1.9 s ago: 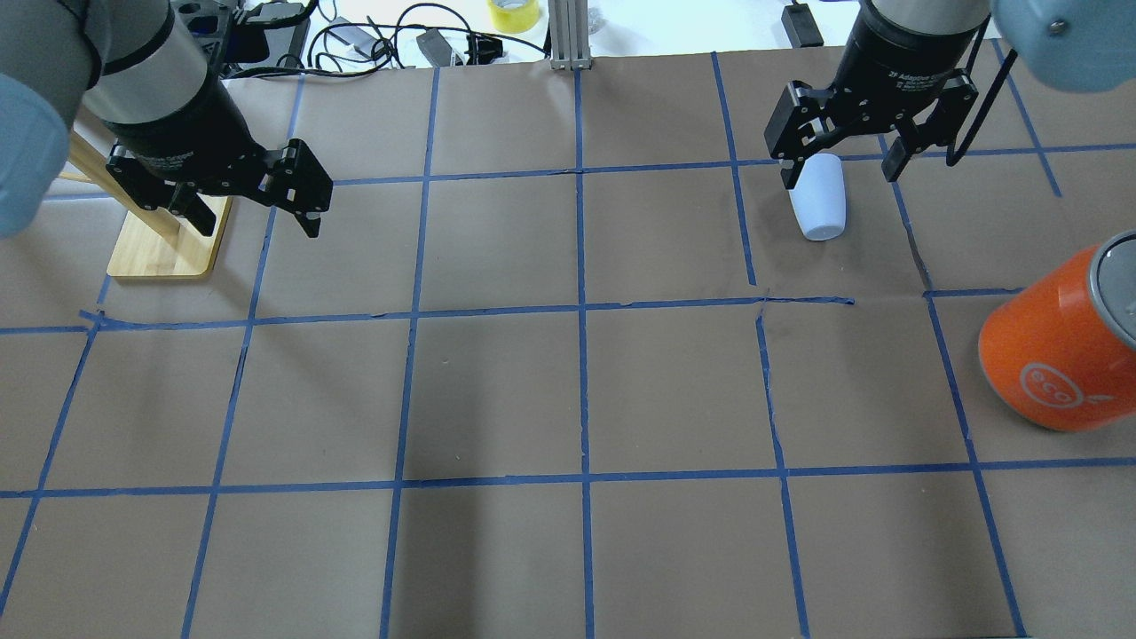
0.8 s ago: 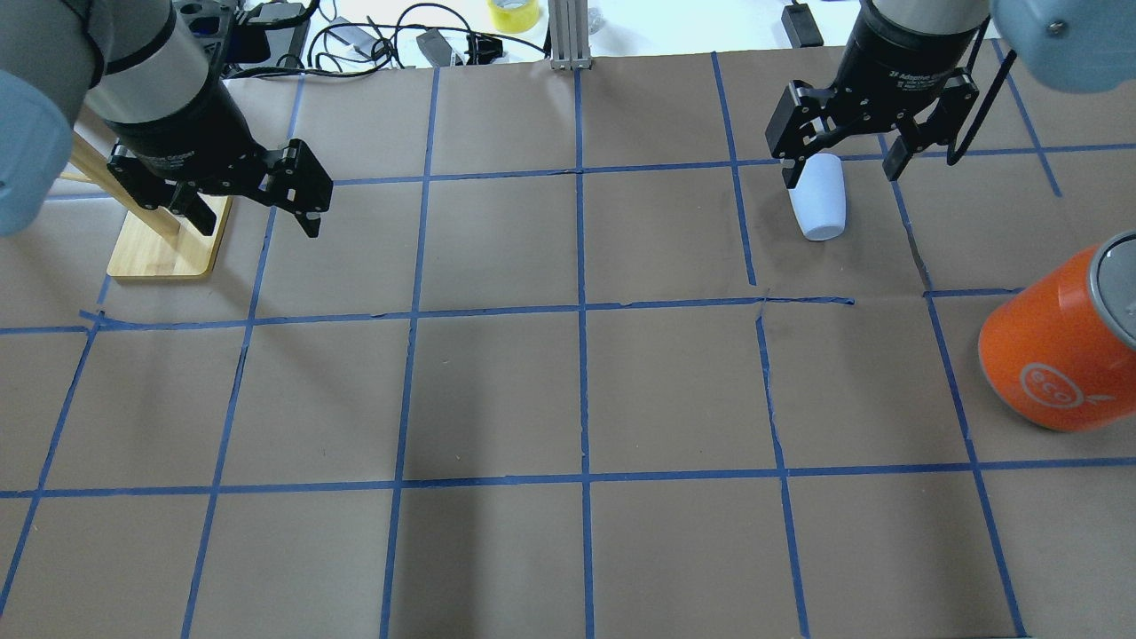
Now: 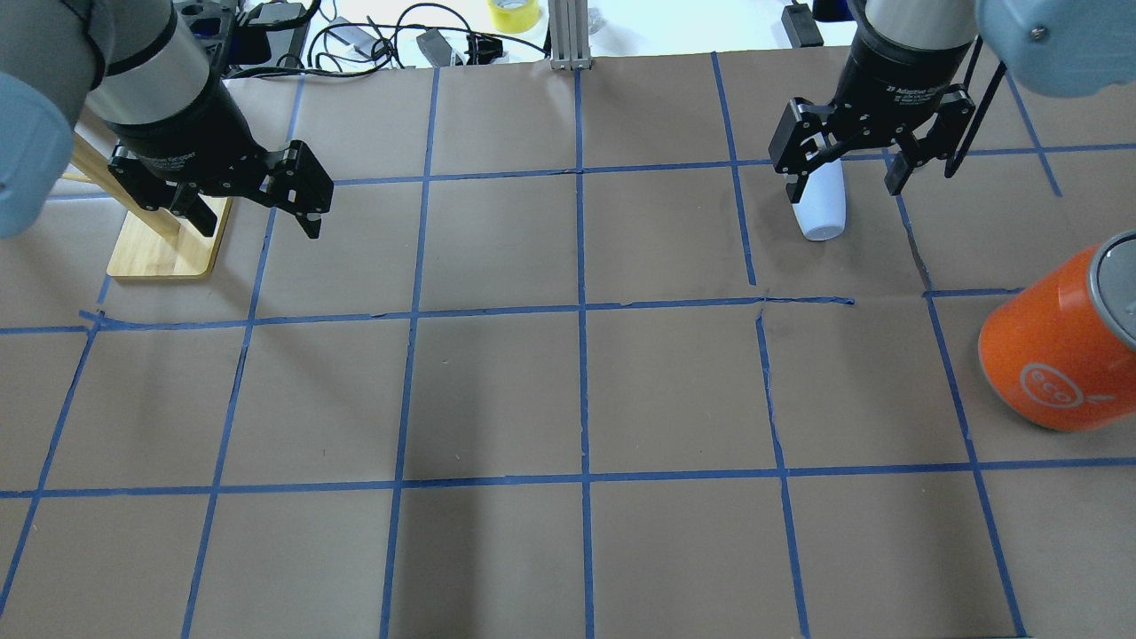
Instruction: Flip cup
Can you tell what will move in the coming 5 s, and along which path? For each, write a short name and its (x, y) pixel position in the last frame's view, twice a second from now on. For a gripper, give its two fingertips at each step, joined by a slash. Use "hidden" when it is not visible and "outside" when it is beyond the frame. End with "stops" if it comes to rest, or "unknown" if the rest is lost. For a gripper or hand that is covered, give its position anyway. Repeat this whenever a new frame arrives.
pale blue cup: (817, 197) (817, 197) (817, 197) (817, 197) (817, 197) (817, 197) (814, 195) (804, 186) (767, 183) (668, 197) (569, 211)
robot's right gripper: (795, 196)/(887, 189) (849, 194)/(941, 173) (843, 179)/(921, 158) (815, 193)/(881, 178) (789, 203)/(851, 196) (794, 208)/(855, 202) (792, 204)/(852, 199) (787, 194)/(837, 190) (736, 172)/(785, 162) (608, 187)/(644, 152) (534, 234)/(545, 186)

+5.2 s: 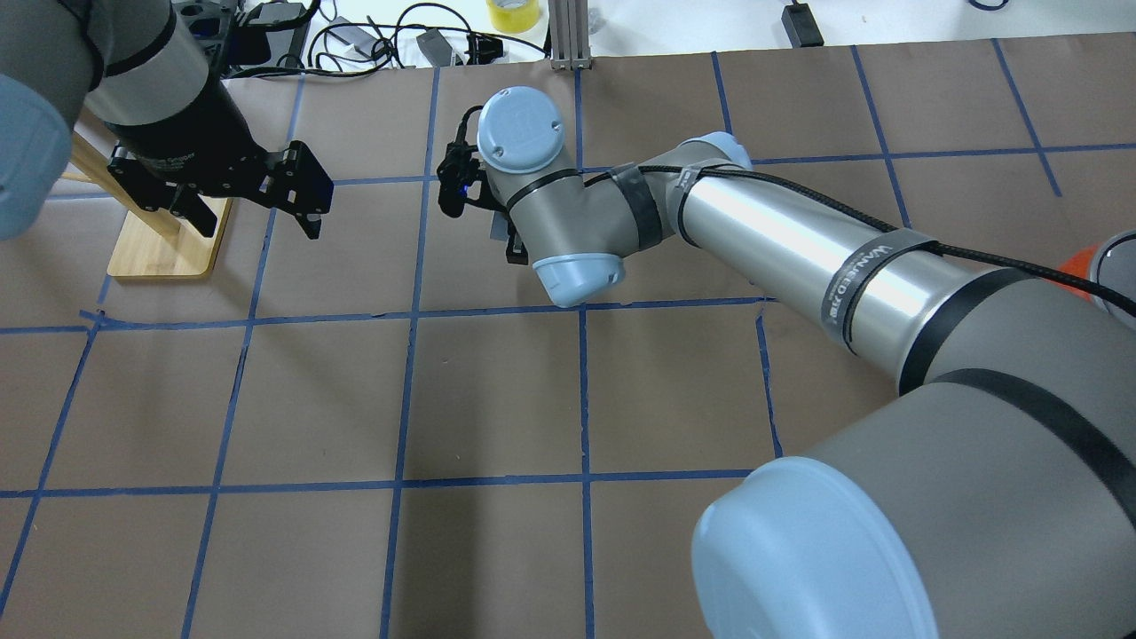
pale blue cup: (525, 217) (515, 257) stops
robot's left gripper: (217, 230)/(313, 231) (217, 230)/(312, 231) (217, 230)/(312, 230) (218, 230)/(313, 230) (218, 230)/(313, 230) (220, 221)/(315, 222) (270, 205)/(354, 201) (349, 255)/(418, 242) (395, 277)/(456, 259) (448, 278)/(500, 250) (493, 271)/(534, 233)
robot's right gripper: (515, 257)/(515, 207) (512, 277)/(502, 229) (516, 285)/(505, 237) (514, 287)/(504, 230) (546, 246)/(543, 184) (683, 196)/(716, 145) (757, 166)/(832, 148) (772, 164)/(857, 161) (779, 175)/(869, 175) (786, 182)/(879, 183) (791, 177)/(884, 177)

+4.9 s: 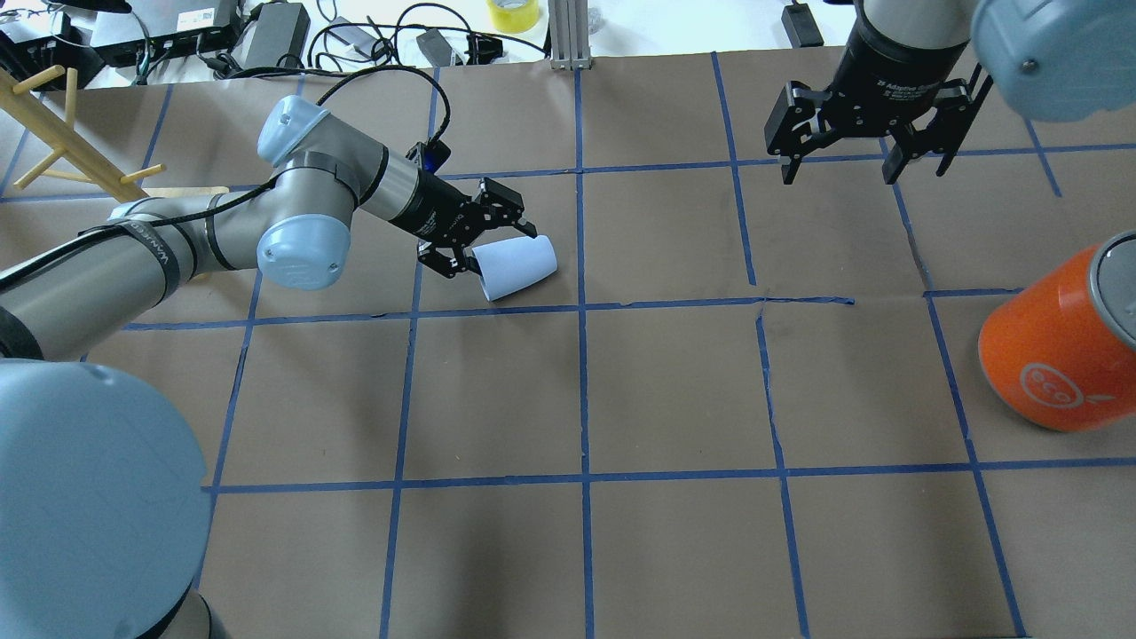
pale blue cup: (517, 266) (518, 262) (520, 258) (467, 211) (380, 208) (342, 198) (323, 211) (320, 223) stops
robot's left gripper: (491, 272)/(532, 234) (516, 260)/(537, 236) (524, 234)/(527, 229) (483, 195)/(486, 191) (408, 202)/(413, 200) (358, 194)/(364, 195) (341, 215)/(347, 216) (334, 226)/(346, 228) (298, 197)/(356, 206) (250, 141)/(325, 152) (237, 137)/(324, 145)

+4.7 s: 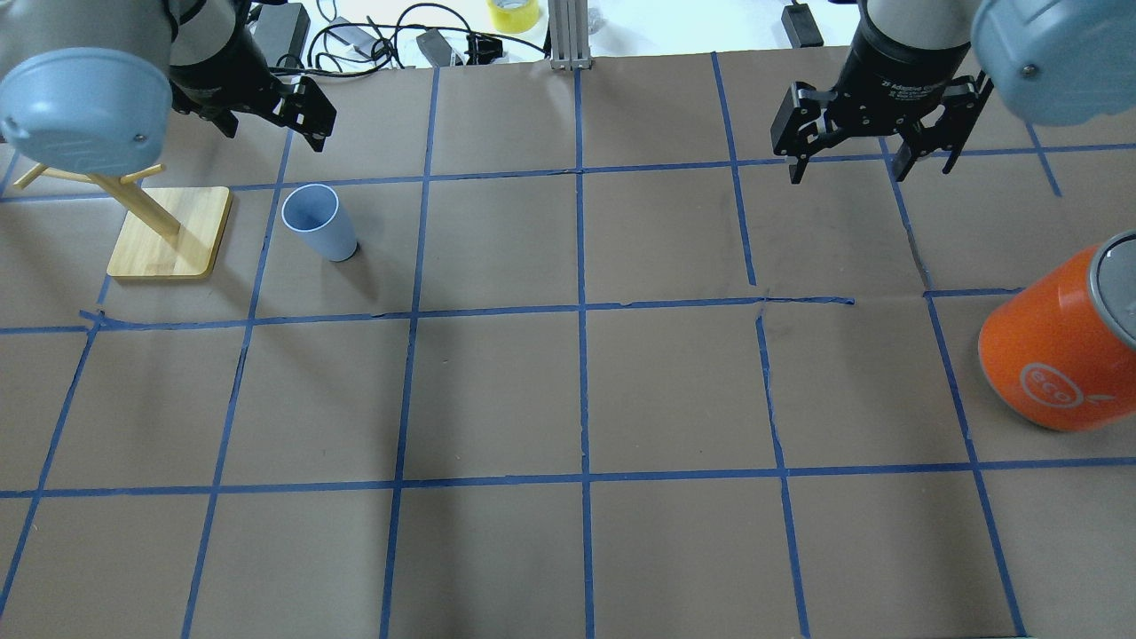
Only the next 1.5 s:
robot's left gripper: (238, 133)/(318, 144) (243, 139)/(331, 139) (266, 154)/(353, 138) (259, 200)/(350, 185)

